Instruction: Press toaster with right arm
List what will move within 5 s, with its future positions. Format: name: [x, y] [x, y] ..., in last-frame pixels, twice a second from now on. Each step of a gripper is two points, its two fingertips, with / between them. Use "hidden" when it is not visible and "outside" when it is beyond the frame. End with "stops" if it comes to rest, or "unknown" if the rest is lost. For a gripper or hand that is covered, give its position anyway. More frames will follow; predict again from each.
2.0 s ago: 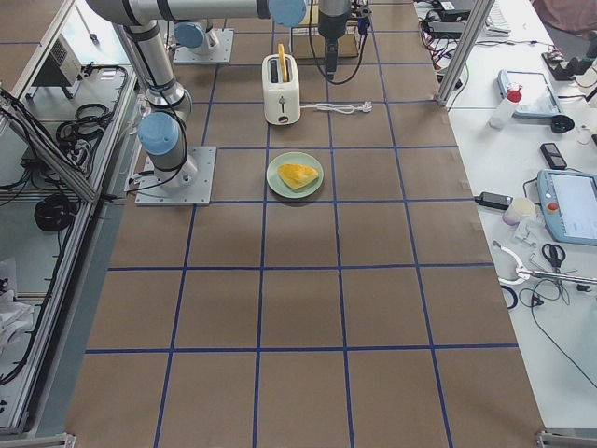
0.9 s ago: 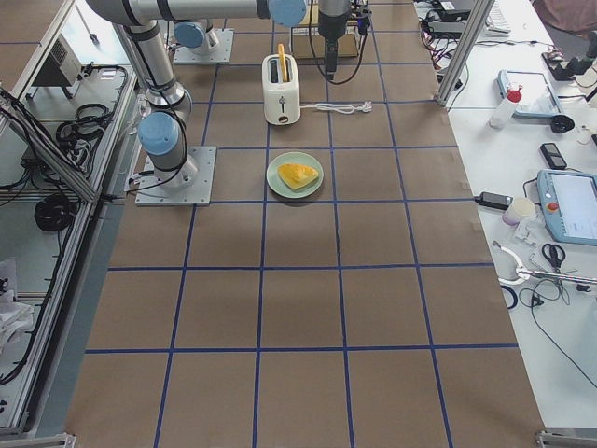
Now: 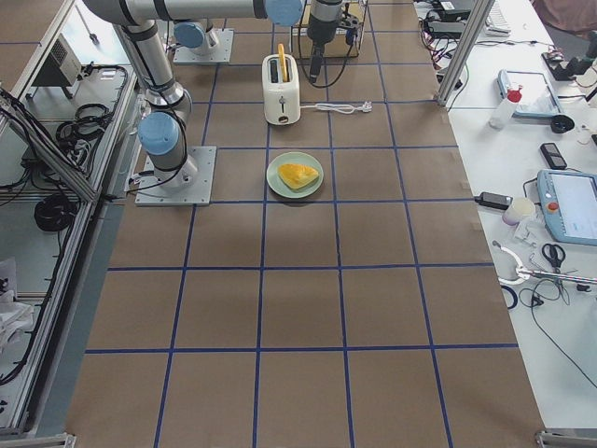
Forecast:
black robot gripper: [312, 83]/[312, 81] [301, 83]/[302, 82] [291, 84]/[292, 82] [284, 86]/[285, 84] [283, 92]/[284, 90] [283, 97]/[284, 95] [282, 100]/[283, 98] [282, 102]/[283, 100] [282, 103]/[283, 102] [282, 105]/[283, 104] [281, 108]/[282, 106]

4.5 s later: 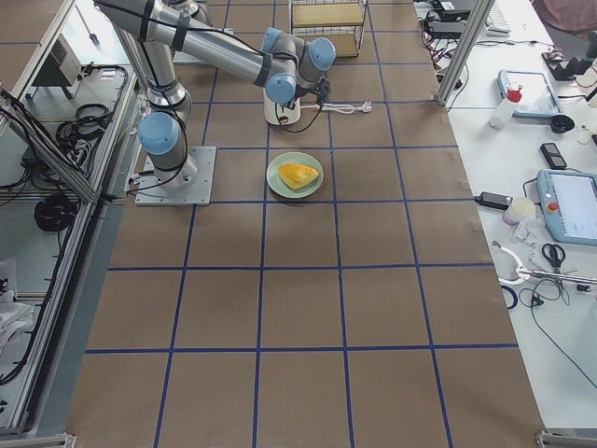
black robot gripper: [282, 105]/[283, 104] [281, 108]/[281, 106] [279, 111]/[280, 109] [284, 108]/[285, 106] [292, 101]/[293, 99] [310, 94]/[311, 92] [328, 86]/[329, 84] [347, 78]/[348, 76] [350, 76]/[351, 74] [343, 79]/[344, 77] [333, 84]/[334, 82]

